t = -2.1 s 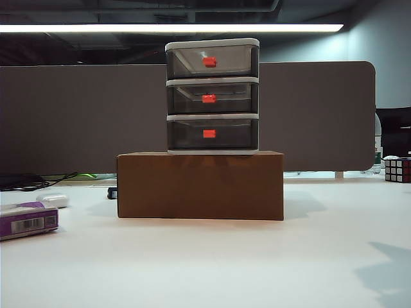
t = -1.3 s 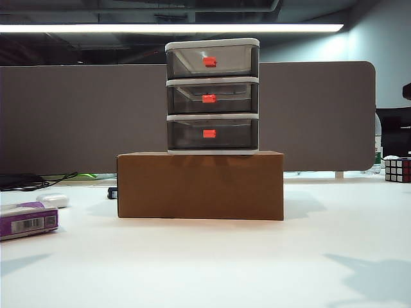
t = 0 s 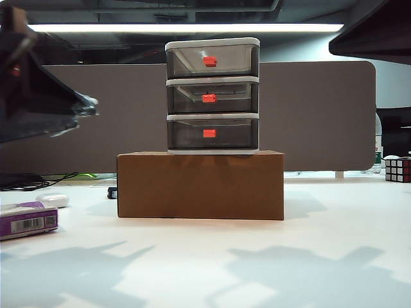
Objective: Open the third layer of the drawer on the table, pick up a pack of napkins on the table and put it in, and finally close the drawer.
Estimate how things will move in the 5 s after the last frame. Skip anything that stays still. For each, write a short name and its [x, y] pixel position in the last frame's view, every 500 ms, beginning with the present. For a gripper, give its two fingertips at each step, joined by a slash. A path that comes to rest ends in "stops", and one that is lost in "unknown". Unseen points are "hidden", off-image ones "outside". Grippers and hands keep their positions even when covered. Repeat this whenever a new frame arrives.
robot's left gripper: [77, 119]/[94, 106] [159, 125]/[177, 111] [194, 134]/[218, 129] [201, 140]/[225, 137] [195, 139]/[217, 136] [199, 139]/[222, 136] [210, 139]/[217, 138] [212, 139]/[215, 139] [213, 139]/[215, 139] [213, 142]/[215, 142] [207, 153]/[209, 153]
robot's right gripper: [334, 40]/[334, 40] outside [297, 66]/[297, 66] [270, 83]/[270, 83] [269, 81]/[269, 81] [269, 80]/[269, 80] [269, 80]/[269, 80] [251, 70]/[251, 70] [226, 83]/[226, 83] [231, 84]/[231, 84] [233, 85]/[233, 85]

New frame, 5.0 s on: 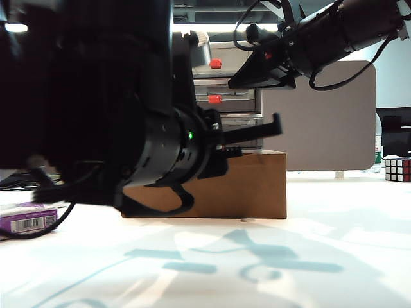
translucent third drawer with red handle: [216, 133] [216, 133] [216, 133] [216, 133] [216, 133] [216, 133] [216, 133] [218, 133] [223, 132] [226, 132] [220, 132]
robot's left gripper: [207, 154]/[208, 154] [188, 155]/[223, 149] [209, 143]/[240, 138] [202, 142]/[231, 138] [207, 140]/[225, 138] [202, 140]/[222, 138] [210, 137]/[227, 134] [216, 136]/[220, 135] [223, 134]/[226, 134] [225, 134]/[228, 133] [215, 134]/[224, 133]

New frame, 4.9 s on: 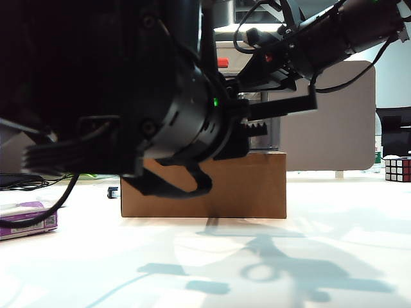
purple napkin pack: [23, 221] [23, 221] [23, 221] [23, 221] [23, 221] [23, 221] [23, 221] [23, 221] [26, 219] [51, 168] [158, 49]
robot's left gripper: [217, 134]/[221, 133] [173, 97]/[213, 84] [62, 28]/[82, 22] [46, 91]/[59, 85] outside/[10, 91] [7, 155]/[38, 160] [24, 187]/[50, 192] [7, 221]/[22, 236] [15, 228]/[23, 235] [45, 174]/[52, 175] [162, 60]/[168, 58]
robot's right gripper: [233, 88]/[233, 88] [233, 90]/[233, 90] [230, 93]/[230, 93] [228, 92]/[228, 92] [228, 93]/[228, 93] [228, 97]/[228, 97] [228, 102]/[228, 102] [229, 102]/[229, 102] [229, 102]/[229, 102] [229, 102]/[229, 102] [234, 63]/[234, 63]

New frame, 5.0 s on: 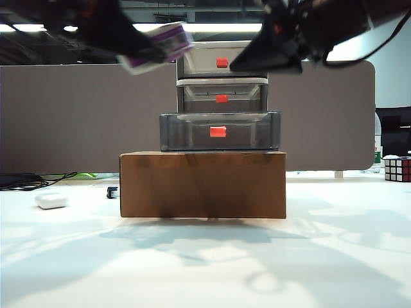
purple napkin pack: [156, 47] [222, 98] [234, 132] [234, 133] [233, 133] [231, 133] [231, 133] [233, 134] stops
robot's left gripper: [160, 60]/[165, 58] [226, 110]/[235, 111] [225, 101]/[242, 98] [179, 60]/[179, 58] [180, 125]/[180, 125] [198, 140]/[198, 140] [201, 134]/[202, 134] [211, 136]/[212, 136] [210, 138]/[211, 139] [185, 93]/[186, 93] [50, 43]/[51, 43]
robot's right gripper: [233, 65]/[233, 65] [249, 9]/[249, 9] [251, 9]/[251, 9] outside [214, 33]/[214, 33] [217, 57]/[217, 57] [217, 58]/[217, 58] [217, 59]/[217, 59] [219, 60]/[219, 60] [237, 2]/[237, 2] outside

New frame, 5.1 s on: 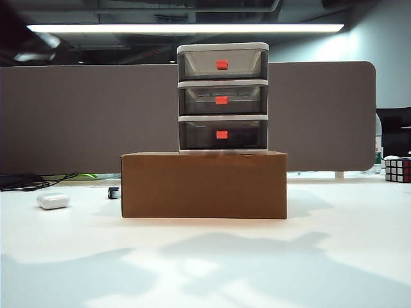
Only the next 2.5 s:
robot's left gripper: [42, 51]/[43, 51] [7, 66]/[9, 66] [2, 76]/[4, 75] outside outside outside
robot's right gripper: [330, 2]/[330, 2] [377, 76]/[377, 76] [399, 75]/[399, 75] outside outside outside

